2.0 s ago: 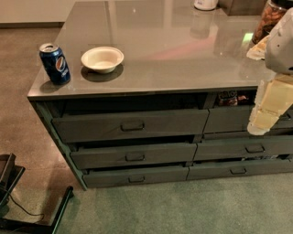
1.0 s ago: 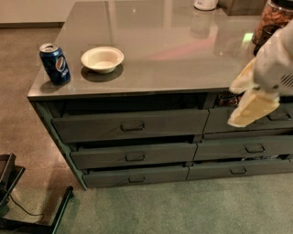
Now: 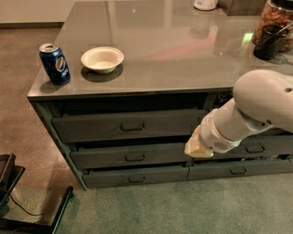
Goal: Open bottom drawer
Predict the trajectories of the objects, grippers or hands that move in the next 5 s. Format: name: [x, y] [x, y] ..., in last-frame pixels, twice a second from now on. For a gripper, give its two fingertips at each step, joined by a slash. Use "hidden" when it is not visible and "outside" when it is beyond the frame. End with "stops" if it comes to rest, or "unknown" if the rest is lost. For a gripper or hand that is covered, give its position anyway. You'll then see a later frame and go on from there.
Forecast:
robot gripper: [186, 146]/[185, 153] [183, 153]/[182, 161] [180, 161]/[179, 168] [169, 171]/[168, 178] [163, 178]/[162, 184] [160, 185]/[160, 190] [160, 188]/[159, 193] [157, 195]/[156, 199] [157, 197]/[156, 201] [159, 192]/[157, 205] [161, 179]/[156, 214]

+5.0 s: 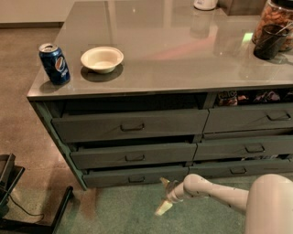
dark gray drawer with black handle: [136, 174] [136, 174] [136, 174] [136, 174] [136, 174] [136, 174] [136, 174] [136, 175] [136, 176] [136, 178] [136, 180]
robot gripper: [161, 179]/[156, 214] [158, 173]/[154, 211] [153, 169]/[151, 207] [149, 166]/[149, 204] [147, 165]/[148, 202] [147, 165]/[148, 200] [148, 166]/[149, 199] [148, 167]/[148, 192] [147, 168]/[146, 186] [146, 170]/[146, 183] [147, 173]/[146, 185]

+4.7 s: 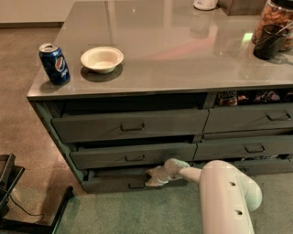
dark gray drawer with black handle: [136, 179] [136, 181] [136, 182] [136, 183] [136, 184] stops
robot gripper: [146, 171]/[146, 184] [147, 173]/[146, 186] [147, 175]/[146, 187] [147, 177]/[146, 189] [147, 178]/[146, 190] [149, 175]/[149, 196] [151, 171]/[151, 202] [153, 170]/[154, 208] [156, 175]/[157, 212] [158, 178]/[158, 214] [160, 181]/[160, 217]

